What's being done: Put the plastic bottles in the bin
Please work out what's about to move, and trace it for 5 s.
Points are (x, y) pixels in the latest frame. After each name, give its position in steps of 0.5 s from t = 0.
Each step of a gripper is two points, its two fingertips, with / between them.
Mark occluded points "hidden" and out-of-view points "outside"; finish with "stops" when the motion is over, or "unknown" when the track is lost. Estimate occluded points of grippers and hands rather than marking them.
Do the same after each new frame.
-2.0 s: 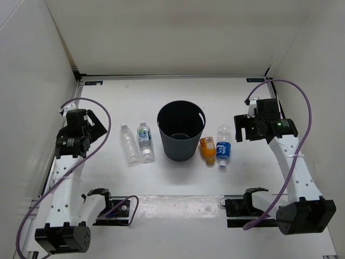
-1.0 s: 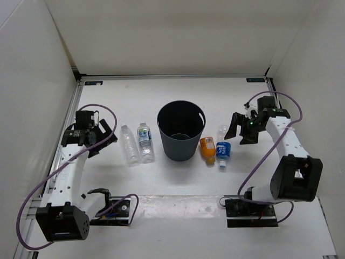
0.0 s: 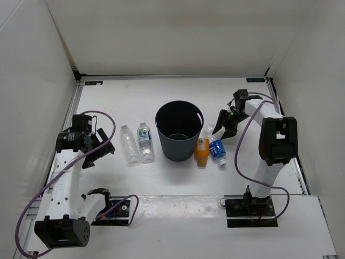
blue-label plastic bottle: (216, 146) (218, 146) (221, 147) (230, 113) (210, 82) (183, 112) (175, 136) stops
orange plastic bottle: (202, 152) (203, 153) (204, 153) (204, 153) (204, 153) (206, 153) (206, 153) (206, 153) (206, 153) (207, 154) (210, 150)
robot's left gripper: (94, 164)/(112, 153) (94, 165)/(112, 154) (94, 164)/(111, 152) (97, 156)/(113, 144) (105, 148)/(120, 137) (107, 146)/(122, 135) (106, 146)/(122, 136) (105, 148)/(121, 138) (106, 152)/(123, 143) (106, 153)/(124, 147) (106, 155)/(124, 150)
robot's right gripper: (213, 134)/(221, 138) (211, 139)/(225, 145) (221, 152)/(222, 152) (229, 119)/(233, 121) (210, 85)/(214, 84) (186, 111)/(198, 100) (223, 77)/(239, 76) (224, 124)/(237, 131) (209, 150)/(222, 157) (200, 152)/(213, 158) (202, 151)/(212, 157)

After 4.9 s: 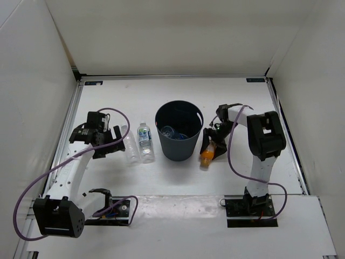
blue-label plastic bottle: (175, 135) (176, 136) (176, 136) (176, 136) (175, 135) (170, 128) (173, 135) (174, 136) stops
orange plastic bottle: (208, 153) (214, 141) (220, 115) (196, 114) (183, 115) (186, 130) (183, 138) (183, 139) hidden hidden hidden
clear unlabelled plastic bottle: (129, 145) (129, 145) (129, 145) (129, 145) (129, 145) (129, 145) (129, 145) (129, 145) (124, 134) (134, 104) (168, 83)
robot's left gripper: (106, 155)/(124, 149) (106, 154)/(124, 148) (111, 141)/(128, 133) (116, 135)/(131, 126) (117, 138)/(133, 129) (113, 140)/(129, 131) (118, 146)/(132, 136) (120, 152)/(134, 142) (124, 150)/(133, 144) (117, 97)/(127, 90) (166, 86)/(178, 88)
robot's right gripper: (201, 154)/(212, 159) (204, 147)/(215, 151) (222, 105)/(233, 107) (185, 118)/(192, 106) (182, 125)/(187, 112) (193, 102)/(207, 90) (229, 93)/(245, 93) (227, 99)/(243, 100) (230, 99)/(245, 101) (229, 98)/(244, 101) (223, 102)/(239, 103)

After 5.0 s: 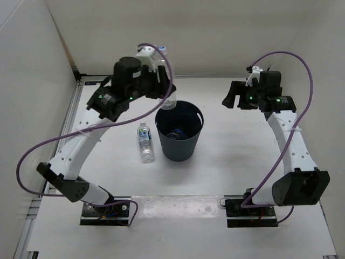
clear unlabelled plastic bottle: (166, 79) (185, 113) (185, 112) (185, 112) (185, 112) (185, 112) (185, 112) (185, 112) (191, 114) (194, 115) (194, 115)
green-and-blue-label water bottle: (145, 142) (145, 142) (145, 142) (145, 142) (145, 142) (143, 129) (128, 71) (169, 93) (174, 109) (176, 116) (176, 116)
robot's left gripper: (163, 86)/(175, 87) (165, 87)/(185, 94) (106, 99)/(125, 91) (134, 132)/(149, 125) (138, 139)/(153, 133) (140, 134)/(151, 130) (119, 71)/(135, 69) (165, 89)/(180, 94) (159, 83)/(180, 90) (101, 91)/(122, 86) (81, 135)/(99, 124)
robot's right gripper: (223, 102)/(239, 103) (221, 105)/(237, 104) (220, 105)/(237, 104) (221, 107)/(237, 106) (227, 106)/(244, 107) (228, 107)/(244, 109) (220, 107)/(236, 107) (220, 108)/(236, 108) (219, 109)/(235, 108) (223, 109)/(240, 110) (231, 110)/(250, 110)

